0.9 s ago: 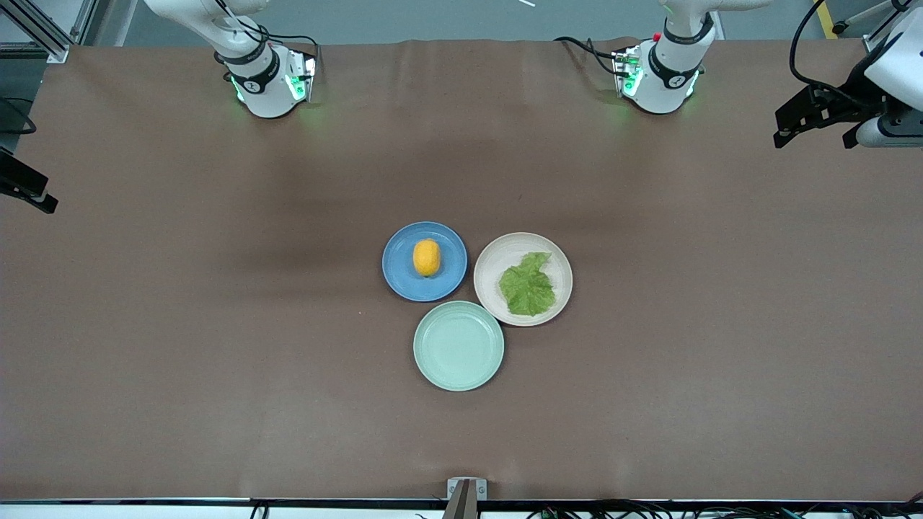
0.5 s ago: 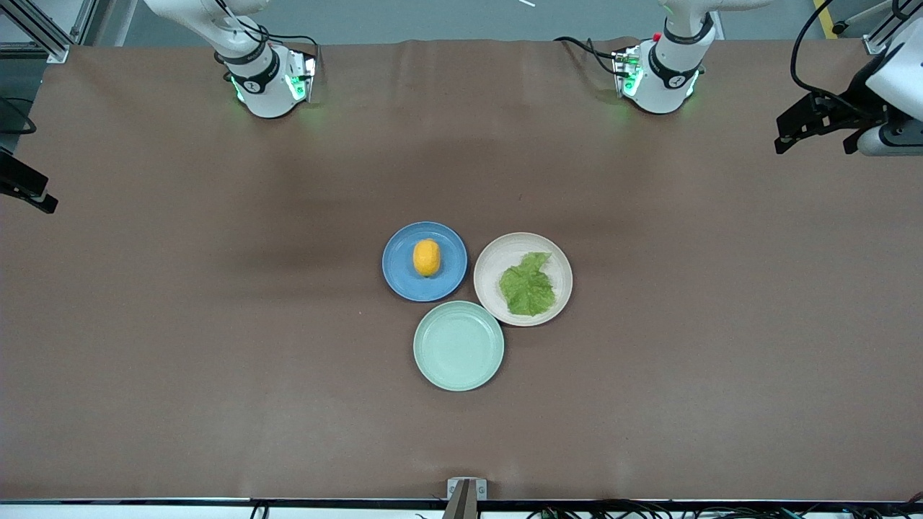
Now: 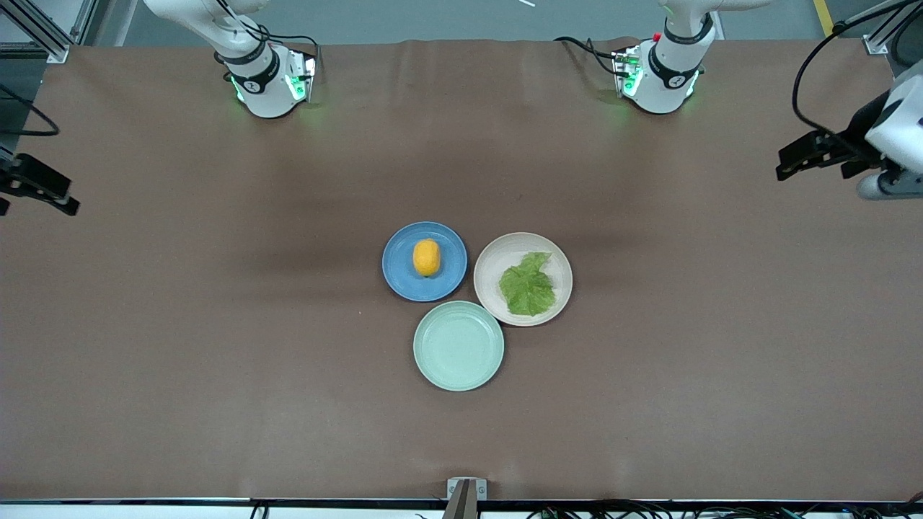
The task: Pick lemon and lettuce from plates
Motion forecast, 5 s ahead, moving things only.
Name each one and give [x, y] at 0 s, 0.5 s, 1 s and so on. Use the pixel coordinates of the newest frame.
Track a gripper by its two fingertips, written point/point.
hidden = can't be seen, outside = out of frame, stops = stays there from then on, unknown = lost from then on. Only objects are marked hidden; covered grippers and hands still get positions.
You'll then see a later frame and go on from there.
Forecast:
yellow lemon: [427, 258] [427, 258] [427, 258] [427, 258] [427, 258] [427, 258] [427, 258] [400, 253] [308, 246] [221, 262] [193, 273]
green lettuce leaf: [528, 285] [528, 285] [528, 285] [528, 285] [528, 285] [529, 284] [539, 291] [609, 304] [662, 316] [670, 319] [671, 319]
robot's left gripper: [780, 176]/[839, 174] [708, 252]/[756, 238] [606, 291]/[638, 262] [556, 301]/[569, 266] [536, 294]/[540, 266] [538, 282]/[539, 274] [549, 289]/[549, 287] [625, 311]/[626, 309] [685, 320]/[690, 313] [694, 340]/[716, 309] [729, 330]/[759, 294]
robot's right gripper: [12, 211]/[77, 211] [152, 250]/[209, 248] [296, 245]/[347, 242] [386, 245]/[428, 241] [398, 253]/[437, 251] [408, 259]/[445, 257] [414, 260]/[438, 259] [409, 253]/[433, 252] [292, 240]/[321, 239] [200, 265]/[227, 263] [183, 273]/[208, 271]

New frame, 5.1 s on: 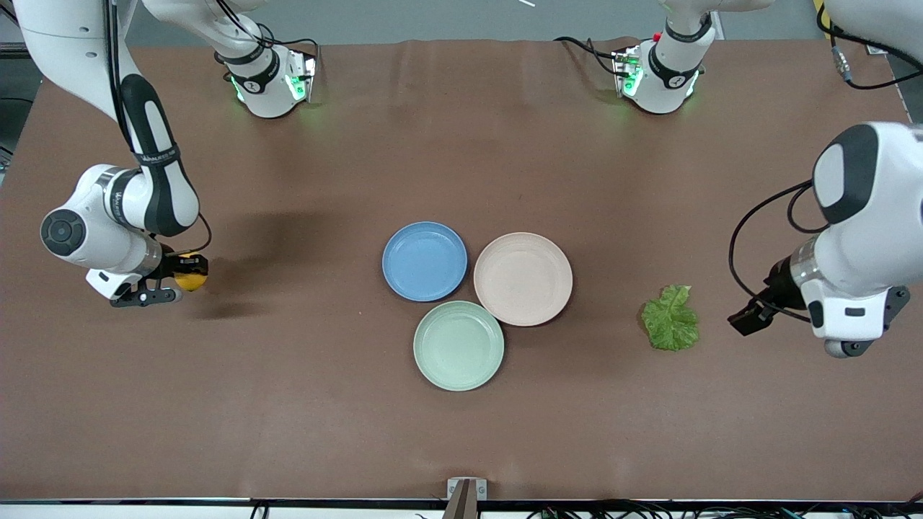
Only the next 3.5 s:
robot's left gripper: [735, 322]/[767, 287] [780, 248]/[832, 225] [804, 186]/[866, 176] [799, 169]/[860, 160] [797, 180]/[859, 173] [781, 182]/[840, 177] [781, 175]/[841, 170] [778, 175]/[838, 170]
robot's right gripper: [178, 274]/[202, 271] [189, 280]/[213, 278] [183, 281]/[219, 277] [140, 257]/[183, 254] [94, 211]/[148, 208] [71, 204]/[126, 202] [71, 209]/[127, 207] [63, 192]/[121, 190]

